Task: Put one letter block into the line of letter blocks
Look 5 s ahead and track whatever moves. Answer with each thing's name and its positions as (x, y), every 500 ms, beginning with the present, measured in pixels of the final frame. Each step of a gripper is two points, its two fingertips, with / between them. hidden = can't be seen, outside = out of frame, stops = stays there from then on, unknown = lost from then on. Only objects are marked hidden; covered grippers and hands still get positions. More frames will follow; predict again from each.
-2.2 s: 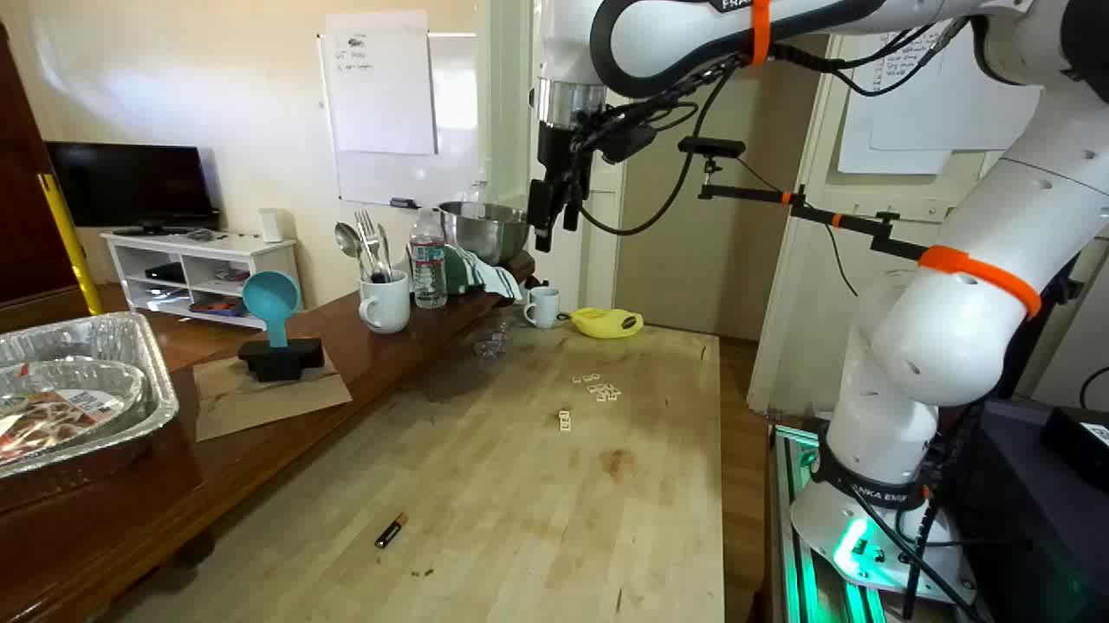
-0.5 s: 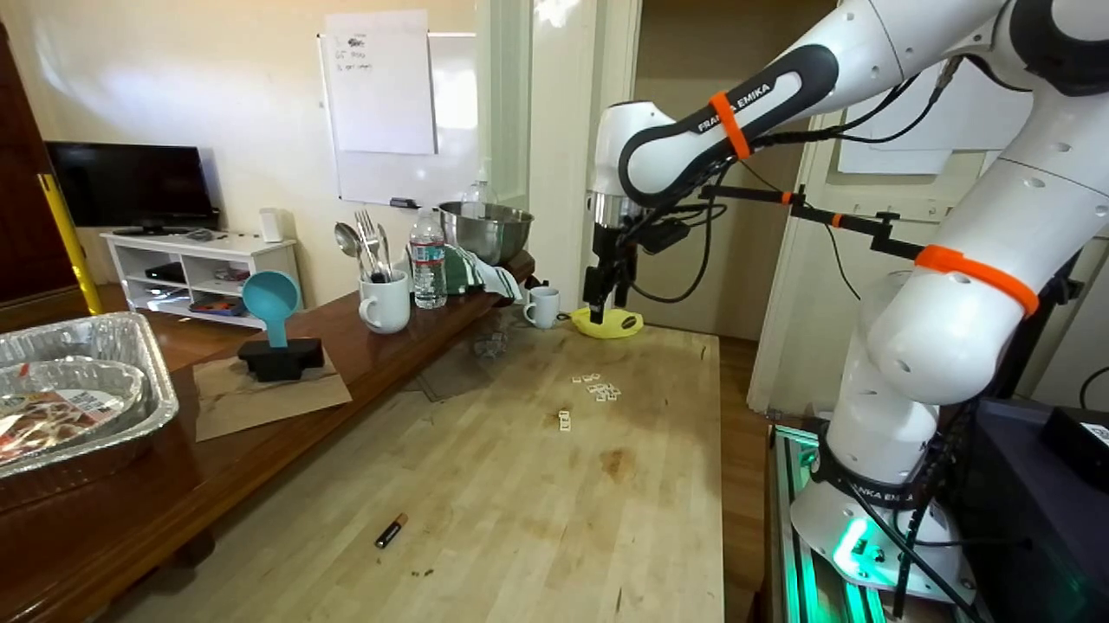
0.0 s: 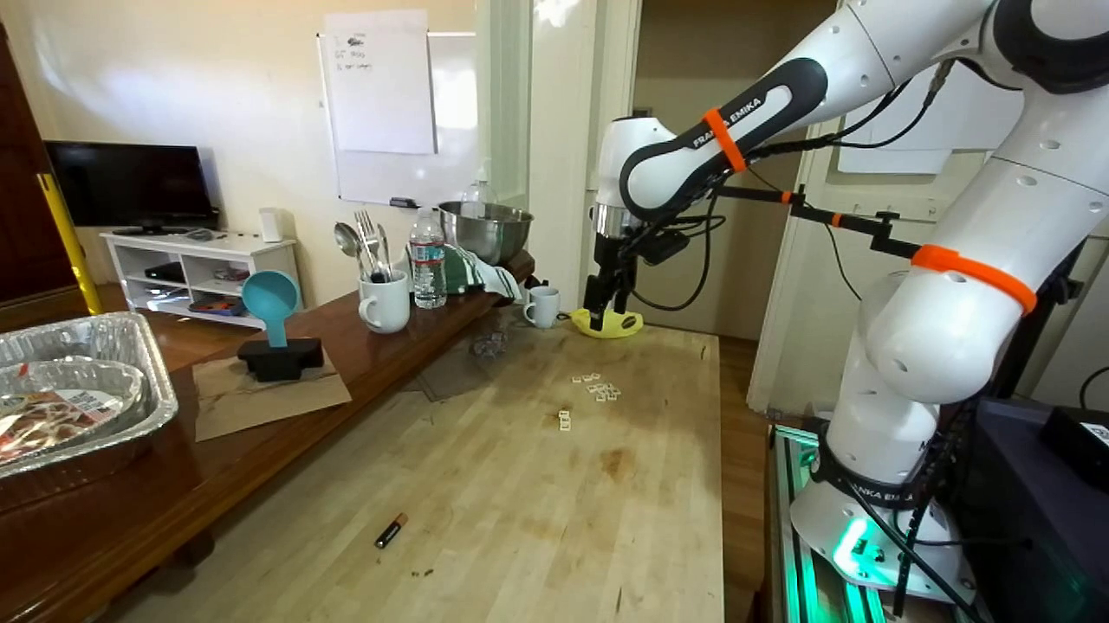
gripper: (618, 313)/(598, 329) (625, 325)/(603, 341) (630, 347)/(610, 364) (614, 374)/(602, 382) (601, 384)/(601, 385) (597, 385)/(597, 385) stops

